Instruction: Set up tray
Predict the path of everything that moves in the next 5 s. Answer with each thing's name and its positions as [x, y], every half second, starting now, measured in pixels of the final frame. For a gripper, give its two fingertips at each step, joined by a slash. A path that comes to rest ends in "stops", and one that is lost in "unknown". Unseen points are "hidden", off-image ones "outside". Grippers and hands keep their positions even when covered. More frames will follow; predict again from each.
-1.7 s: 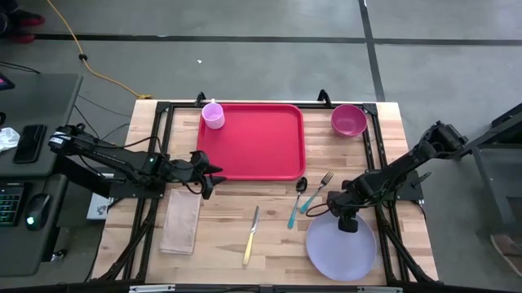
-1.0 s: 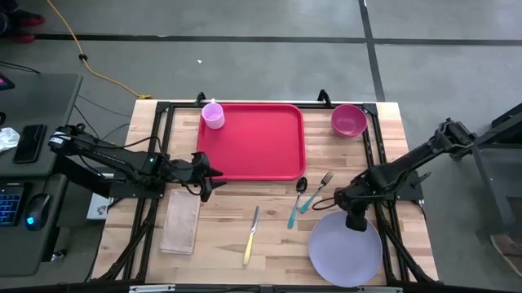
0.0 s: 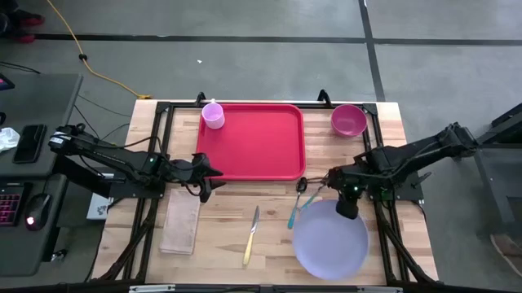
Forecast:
lavender plate: [330, 239] [308, 213] [285, 186] [268, 159] [260, 138] [253, 130] [245, 133] [248, 136] [249, 142] stops
robot's left gripper: [223, 174]/[226, 184] [217, 166]/[222, 176] [217, 166]/[221, 176] stops
robot's right gripper: [340, 208]/[340, 208] [323, 192]/[323, 192] [307, 170]/[307, 170] [294, 154]/[294, 154] [288, 134]/[288, 134] [279, 129]/[279, 129] [270, 129]/[270, 129] [276, 130]/[276, 130] [274, 135]/[274, 135] stops

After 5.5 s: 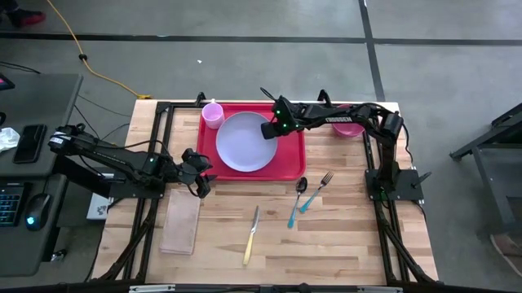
robot's right gripper: [271, 132]/[271, 132] [270, 131]/[270, 131] [270, 137]/[270, 137] [269, 134]/[269, 134] [269, 133]/[269, 133] [267, 133]/[269, 132] [267, 133]/[269, 132] [265, 133]/[268, 132] [265, 130]/[267, 129] [269, 116]/[272, 115] [291, 104]/[294, 103]

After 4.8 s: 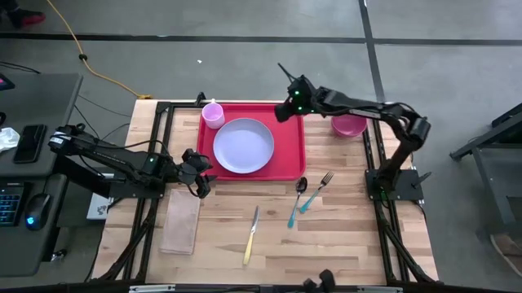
robot's right gripper: [282, 108]/[285, 107] [304, 106]/[307, 105] [324, 116]/[327, 115] [333, 116]/[336, 114] [330, 122]/[333, 120] [332, 122]/[335, 120] [330, 122]/[333, 121] [331, 122]/[333, 120] [330, 122]/[333, 120] [334, 128]/[334, 127] [332, 124]/[332, 124]

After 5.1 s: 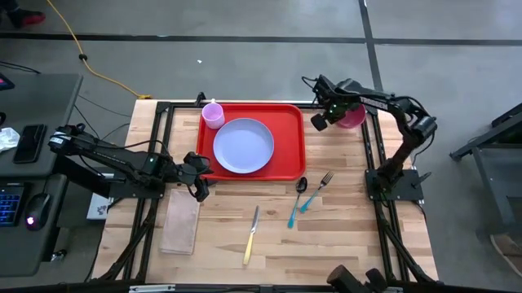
magenta bowl: [347, 112] [326, 101] [310, 96] [287, 103] [262, 117] [249, 125] [246, 131] [247, 135] [246, 136] stops
robot's left gripper: [214, 172]/[217, 182] [214, 172]/[218, 182] [218, 172]/[222, 181] [220, 162]/[225, 171] [221, 157]/[226, 166] [218, 154]/[223, 162] [210, 148]/[216, 156] [207, 151]/[212, 160] [201, 148]/[206, 158] [203, 153]/[208, 162] [204, 155]/[208, 164]
robot's right gripper: [331, 122]/[331, 122] [309, 111]/[309, 111] [297, 111]/[297, 111] [279, 122]/[279, 122] [257, 139]/[257, 139] [245, 145]/[245, 145] [243, 151]/[243, 151] [245, 155]/[245, 155] [246, 155]/[246, 155] stops

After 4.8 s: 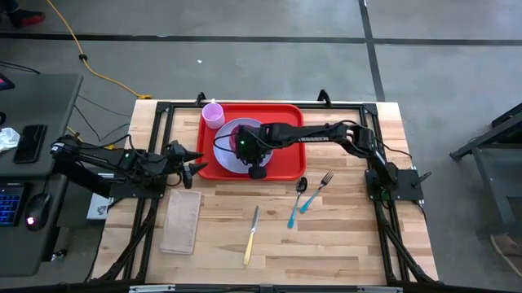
robot's left gripper: [204, 155]/[208, 164] [204, 156]/[208, 165] [204, 156]/[208, 166] [204, 156]/[208, 166] [204, 156]/[208, 166] [204, 156]/[208, 166] [204, 156]/[208, 166] [204, 156]/[208, 166] [204, 157]/[208, 166] [205, 159]/[208, 169] [206, 168]/[208, 175]
robot's right gripper: [246, 160]/[246, 160] [243, 160]/[243, 160] [243, 159]/[243, 159] [243, 160]/[243, 157] [244, 158]/[244, 152] [247, 157]/[247, 152] [251, 156]/[251, 151] [250, 153]/[250, 148] [255, 143]/[255, 138] [282, 143]/[283, 138] [284, 145]/[286, 140]

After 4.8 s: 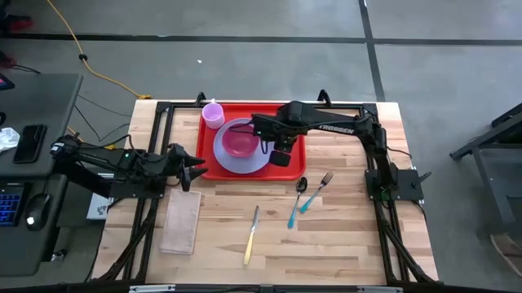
robot's left gripper: [205, 161]/[208, 170] [206, 178]/[207, 183] [207, 183]/[207, 187] [196, 193]/[199, 201] [177, 199]/[184, 206] [169, 206]/[178, 212] [179, 217]/[189, 221] [189, 221]/[200, 223] [187, 223]/[198, 224] [191, 221]/[199, 222] [200, 221]/[204, 221]
robot's right gripper: [283, 146]/[285, 140] [283, 148]/[285, 143] [275, 158]/[277, 152] [295, 155]/[296, 149] [316, 149]/[318, 144] [318, 153]/[320, 149] [318, 153]/[320, 148] [318, 155]/[320, 150] stops

